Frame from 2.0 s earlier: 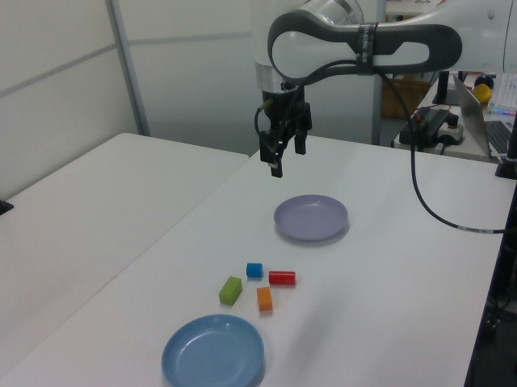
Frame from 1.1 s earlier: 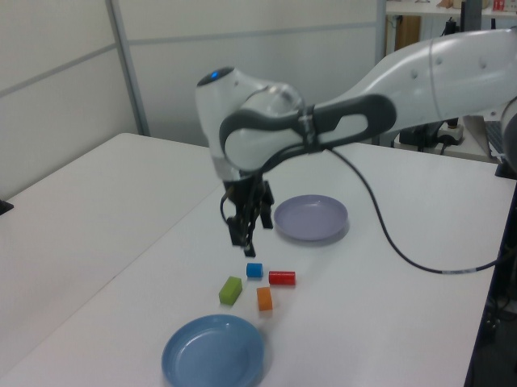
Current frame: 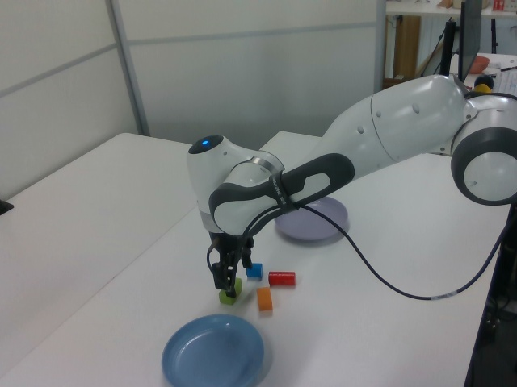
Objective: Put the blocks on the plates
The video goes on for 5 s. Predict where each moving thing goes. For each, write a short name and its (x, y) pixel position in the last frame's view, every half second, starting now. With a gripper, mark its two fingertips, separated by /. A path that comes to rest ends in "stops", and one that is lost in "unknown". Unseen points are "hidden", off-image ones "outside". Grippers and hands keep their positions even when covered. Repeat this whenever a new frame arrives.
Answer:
green block: (231, 290) (233, 292) (230, 283) (222, 301) (214, 327) (216, 343) stops
gripper: (248, 269)/(232, 295) (242, 282)/(226, 307) (238, 278)/(226, 296) (229, 293)/(218, 313) (221, 320)/(208, 342) (221, 323)/(204, 353) (233, 296)/(211, 326) (256, 260)/(247, 287) (269, 275)/(270, 302) (270, 274)/(274, 300) (271, 284)/(276, 310)

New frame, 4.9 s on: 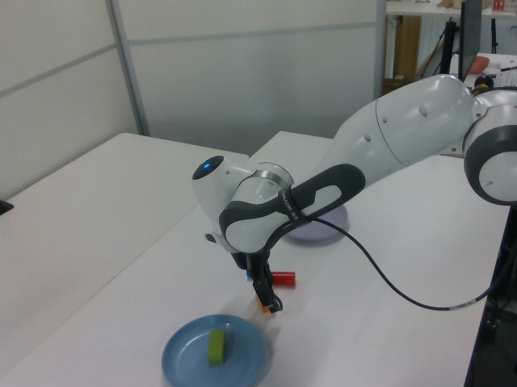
orange block: (265, 302) (264, 302) (262, 299) (263, 300) (262, 301) (259, 300) (250, 304) (235, 323) (236, 353) (237, 362) (237, 362)
gripper: (271, 283)/(276, 310) (274, 292)/(277, 310) (272, 292)/(274, 306) (271, 284)/(272, 307) (268, 285)/(264, 311) (265, 296)/(263, 311) (260, 293)/(258, 303) (241, 324)/(239, 336) (229, 351)/(226, 374) (227, 296)/(217, 331) (260, 241)/(248, 267)

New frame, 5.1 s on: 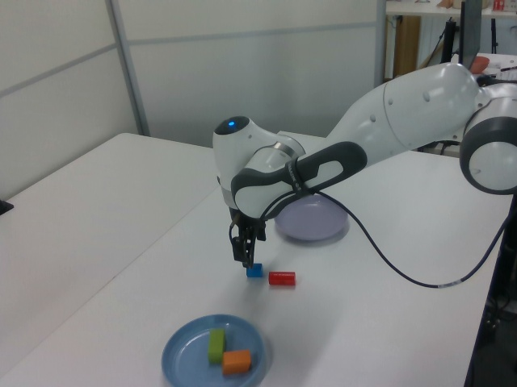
blue cylinder block: (254, 270) (256, 269) (261, 267) (261, 267) (263, 260) (300, 202) (307, 219) stops
red cylinder block: (282, 278) (282, 278) (282, 278) (282, 278) (282, 278) (282, 278) (282, 278) (282, 278) (282, 278) (282, 278) (284, 265)
gripper: (261, 241)/(248, 266) (255, 258)/(246, 275) (256, 262)/(250, 274) (261, 261)/(253, 276) (263, 260)/(258, 270) (301, 204)/(296, 212) (310, 211)/(301, 224) (314, 205)/(302, 225) (299, 233)/(292, 253) (296, 260)/(293, 280) (292, 273)/(290, 287)

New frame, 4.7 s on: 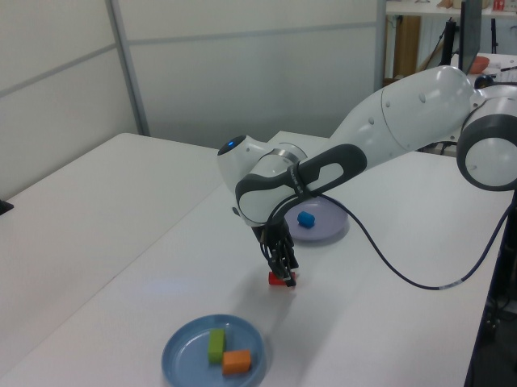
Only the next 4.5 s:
red cylinder block: (282, 278) (286, 255) (302, 231) (314, 219) (308, 226) (306, 231) stops
gripper: (295, 268)/(293, 284) (292, 273)/(290, 282) (314, 224)/(311, 231) (327, 220)/(324, 227) (318, 221)/(314, 228) (316, 210)/(306, 226) (309, 193)/(296, 209) (302, 184)/(282, 200) (320, 148)/(300, 164) (326, 139)/(305, 156)

